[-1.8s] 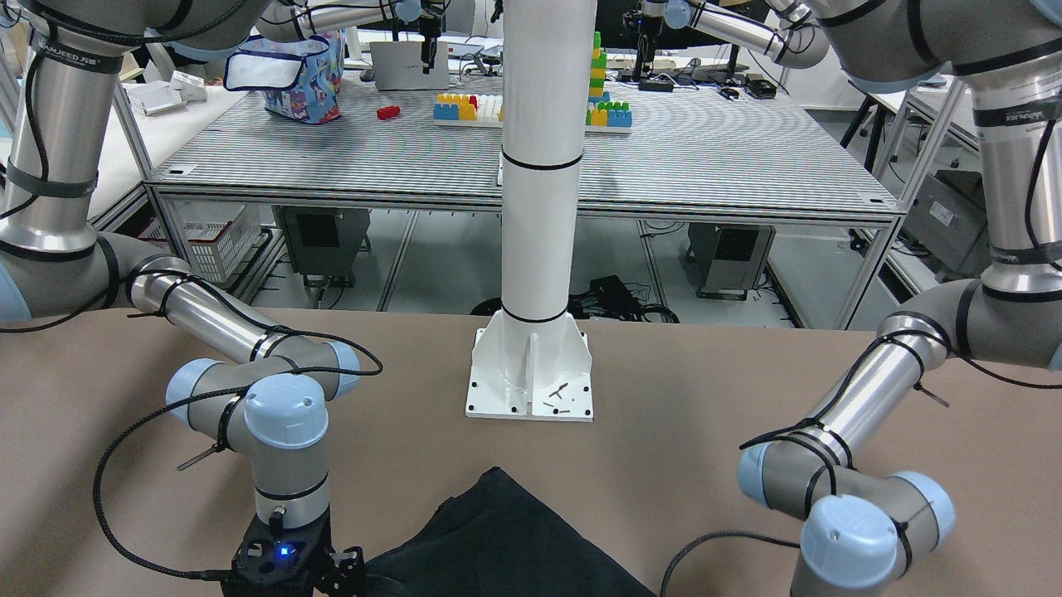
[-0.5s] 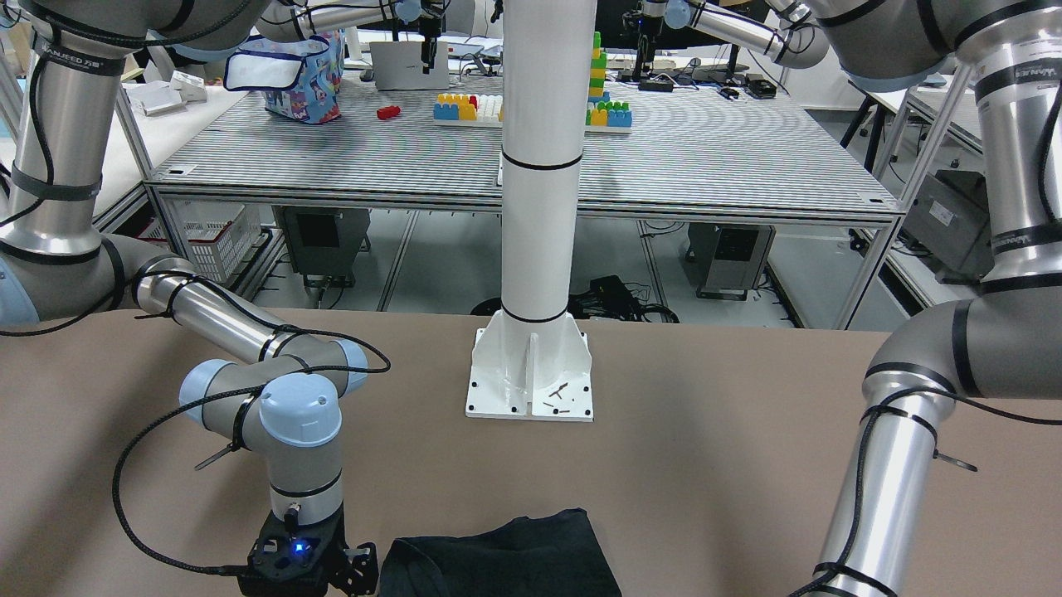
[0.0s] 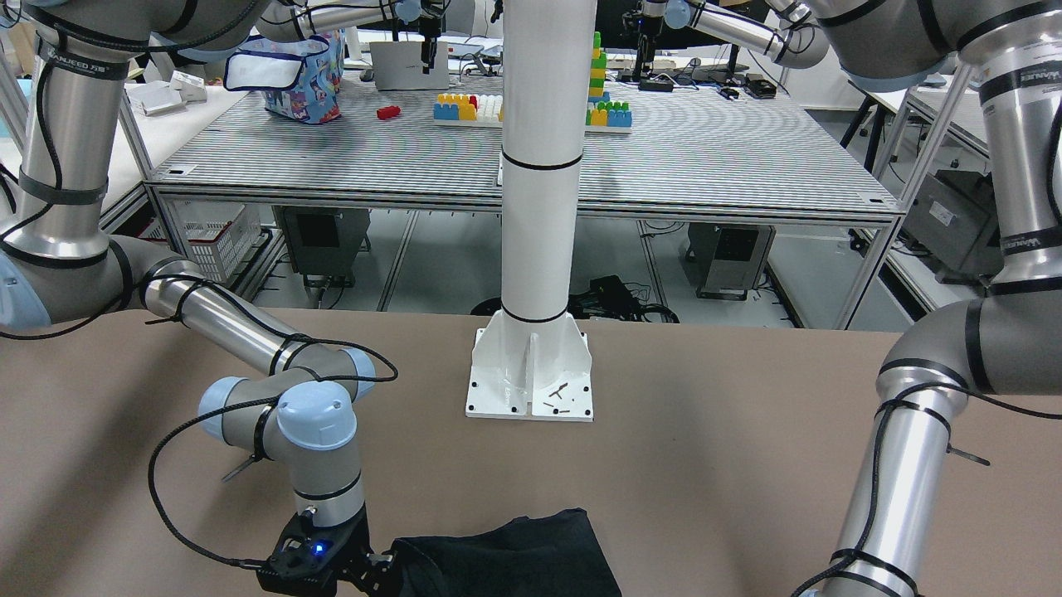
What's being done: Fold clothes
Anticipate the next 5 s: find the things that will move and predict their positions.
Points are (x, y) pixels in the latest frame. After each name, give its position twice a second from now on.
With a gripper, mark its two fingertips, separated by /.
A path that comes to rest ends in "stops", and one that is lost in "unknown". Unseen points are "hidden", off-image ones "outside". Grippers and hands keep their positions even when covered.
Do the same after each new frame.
black shirt: (508, 564) (510, 564) (512, 563) (518, 553) (521, 545) (512, 541) stops
left gripper: (368, 595)/(400, 589) (381, 594)/(400, 590) (394, 588)/(403, 585) (419, 541)/(426, 539) (436, 503)/(443, 501) (425, 499)/(433, 496) (418, 493)/(435, 491) (419, 485)/(461, 485) (420, 481)/(478, 480) (422, 491)/(464, 478) (429, 486)/(458, 476)

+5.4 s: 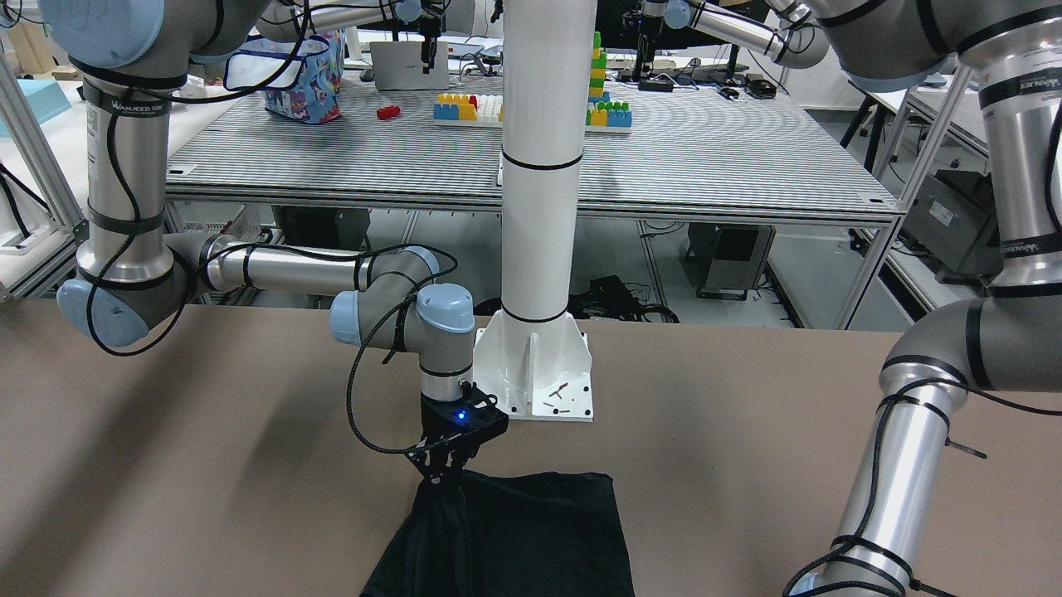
left gripper: (435, 483)/(453, 474) (441, 479)/(452, 473) (442, 478)/(459, 472) (439, 482)/(469, 473) (441, 485)/(460, 479) (444, 487)/(453, 482) (445, 485)/(454, 481) (447, 484)/(454, 480) (440, 479)/(447, 476) (423, 471)/(429, 469) (405, 463)/(412, 462)

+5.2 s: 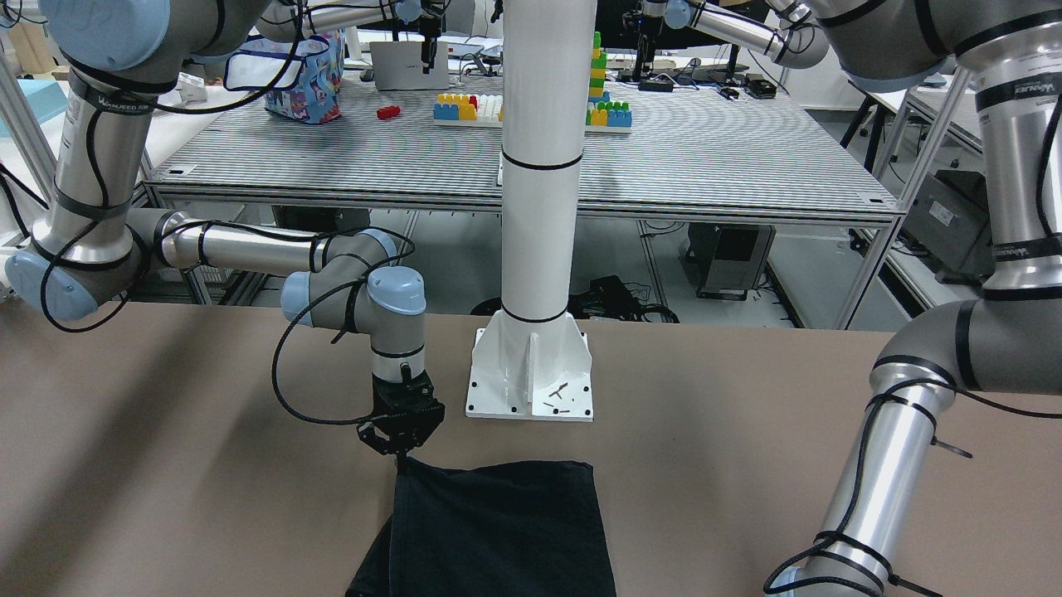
left gripper: (398, 459)/(405, 459) (393, 471)/(425, 466) (387, 483)/(445, 473) (387, 487)/(446, 478) (387, 490)/(444, 482) (387, 494)/(442, 487) (388, 494)/(439, 488) (390, 494)/(437, 489) stops
right gripper: outside outside outside outside outside (619, 524)/(670, 527) (605, 504)/(648, 509) (587, 479)/(621, 487) (574, 460)/(598, 469) (579, 461)/(591, 466) (581, 459)/(588, 462)

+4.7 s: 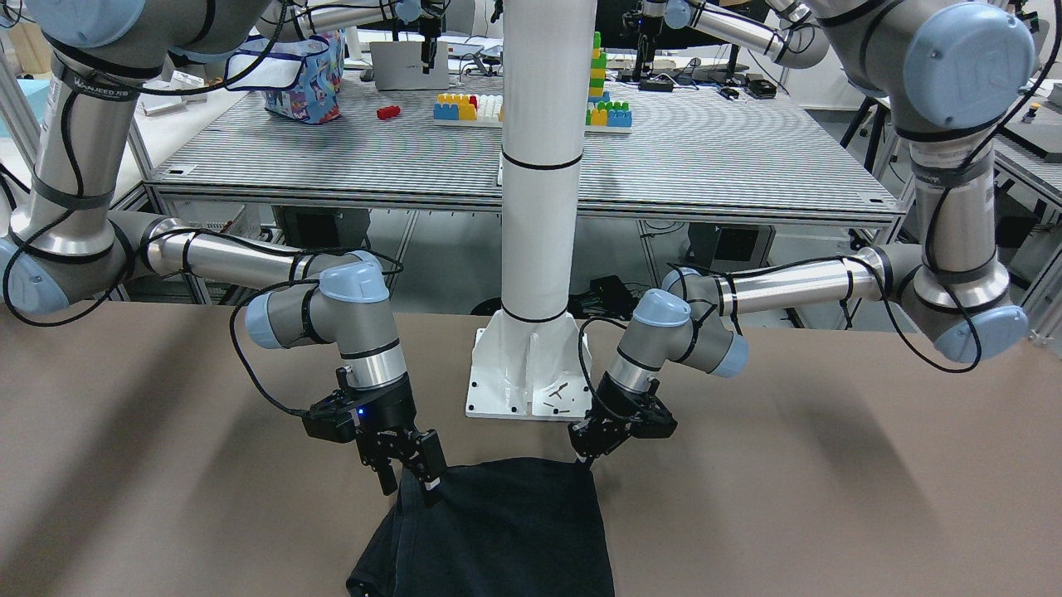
left gripper: (388, 494)/(431, 491) (384, 486)/(427, 484) (387, 482)/(426, 481) (397, 481)/(429, 481) (408, 477)/(434, 478) (417, 472)/(438, 474) (417, 471)/(438, 473) (417, 470)/(438, 471) (422, 463)/(439, 464) (431, 455)/(440, 455) (429, 447)/(436, 447)
right gripper: (581, 461)/(587, 464) (582, 458)/(589, 461) (582, 456)/(589, 459) (582, 456)/(589, 459) (582, 456)/(589, 459) (582, 456)/(589, 459) (582, 456)/(589, 459) (582, 456)/(589, 459) (582, 452)/(589, 456) (582, 447)/(589, 451) (593, 444)/(601, 447)

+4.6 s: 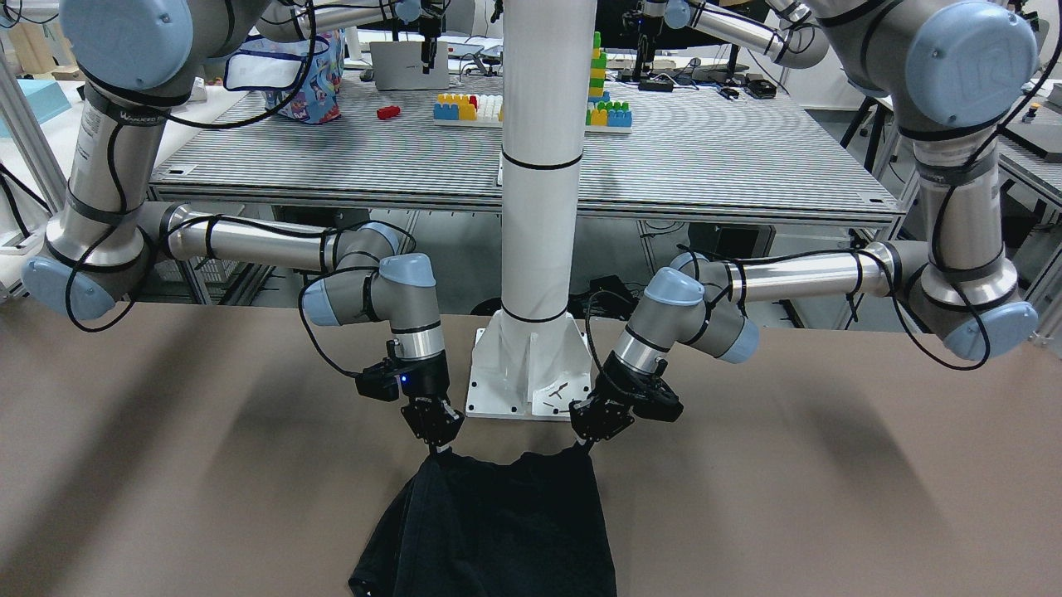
right gripper: (582, 446)/(589, 449) (596, 443)/(604, 447) (611, 440)/(619, 444) outside outside outside outside outside outside outside outside

